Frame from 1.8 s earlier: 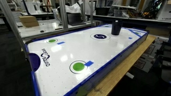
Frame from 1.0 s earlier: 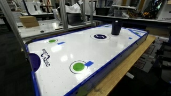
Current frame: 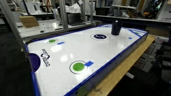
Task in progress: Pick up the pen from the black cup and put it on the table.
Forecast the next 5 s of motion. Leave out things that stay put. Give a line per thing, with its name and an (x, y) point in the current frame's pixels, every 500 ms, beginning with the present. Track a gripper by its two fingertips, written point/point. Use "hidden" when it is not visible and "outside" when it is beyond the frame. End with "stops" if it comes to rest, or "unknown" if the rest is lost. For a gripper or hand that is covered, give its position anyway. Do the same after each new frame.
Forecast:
black robot gripper: outside outside outside outside (111, 8)/(125, 10) (112, 9)/(124, 11) (112, 11)/(124, 13) (112, 13)/(124, 16) (113, 15)/(124, 18) (113, 18)/(125, 20) (114, 19)/(122, 21)

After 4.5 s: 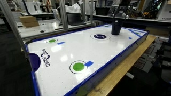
white marker pen with black cap: (116, 27) (116, 27) (116, 27) (116, 27) (116, 27) (115, 27) (115, 24) (115, 13) (112, 20) (108, 29) (106, 35)
black robot gripper: (113, 18)/(125, 20) (114, 19)/(123, 21) (114, 20)/(120, 21) (114, 21)/(121, 22) (113, 22)/(122, 23) (114, 22)/(119, 23) (115, 19)/(117, 20) (116, 8)/(118, 9) (112, 16)/(115, 16) (107, 24)/(111, 25) (103, 29)/(109, 30)

